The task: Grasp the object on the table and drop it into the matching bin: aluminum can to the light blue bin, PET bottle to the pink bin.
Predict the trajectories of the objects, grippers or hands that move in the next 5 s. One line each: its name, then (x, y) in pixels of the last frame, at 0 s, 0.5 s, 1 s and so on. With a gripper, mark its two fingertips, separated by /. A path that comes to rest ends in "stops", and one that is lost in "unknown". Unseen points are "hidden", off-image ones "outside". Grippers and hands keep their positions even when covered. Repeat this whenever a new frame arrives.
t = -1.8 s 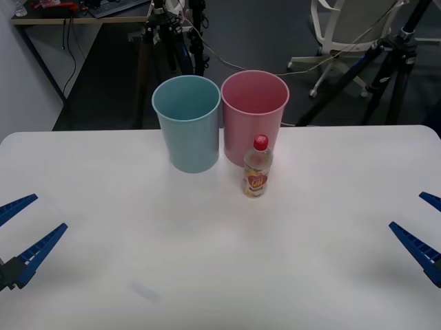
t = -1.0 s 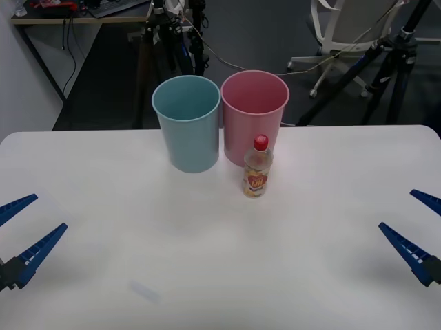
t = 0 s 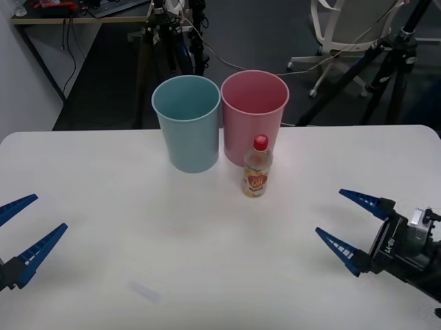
PET bottle with red cap: (257, 168) (257, 168) (257, 168) (257, 168) (257, 168) (257, 168) (257, 168) (258, 167) (275, 174) (305, 188) (335, 190)
robot's right gripper: (322, 230)/(343, 195) (292, 218)/(315, 186) (270, 202)/(294, 175) (254, 193)/(280, 169) (241, 184)/(269, 162) (236, 175)/(264, 154) (237, 169)/(260, 153) (247, 163)/(254, 158) (259, 166)/(266, 161) (291, 184)/(298, 179) (325, 188)/(333, 184)

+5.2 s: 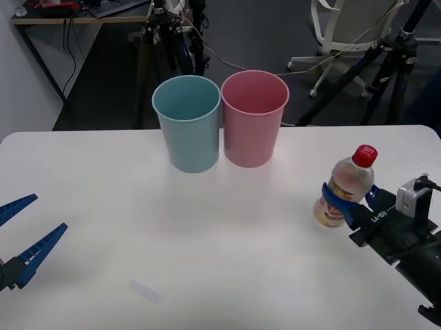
PET bottle with red cap: (346, 188) (348, 149) (346, 102) (317, 61) (288, 36) (275, 27) (267, 45) (259, 87) (253, 114) (254, 125) (256, 122)
robot's right gripper: (330, 182)/(339, 177) (330, 147)/(339, 141) (326, 102)/(335, 97) (297, 60)/(305, 56) (270, 33)/(278, 30) (264, 22)/(272, 19) (254, 28)/(262, 25) (243, 32)/(267, 24) (235, 35)/(272, 22) (238, 36)/(275, 22) (251, 50)/(288, 34)

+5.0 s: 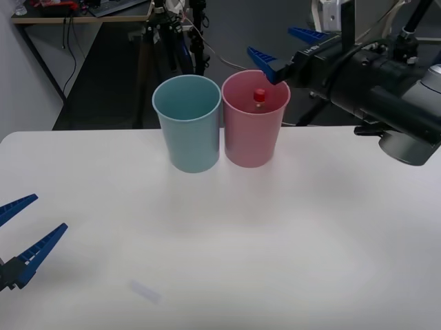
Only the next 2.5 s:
robot's right gripper: (251, 50)/(288, 34) (275, 68)/(313, 47) (303, 92)/(343, 70) (320, 131)/(357, 112) (329, 181)/(364, 156) (329, 215)/(361, 185)

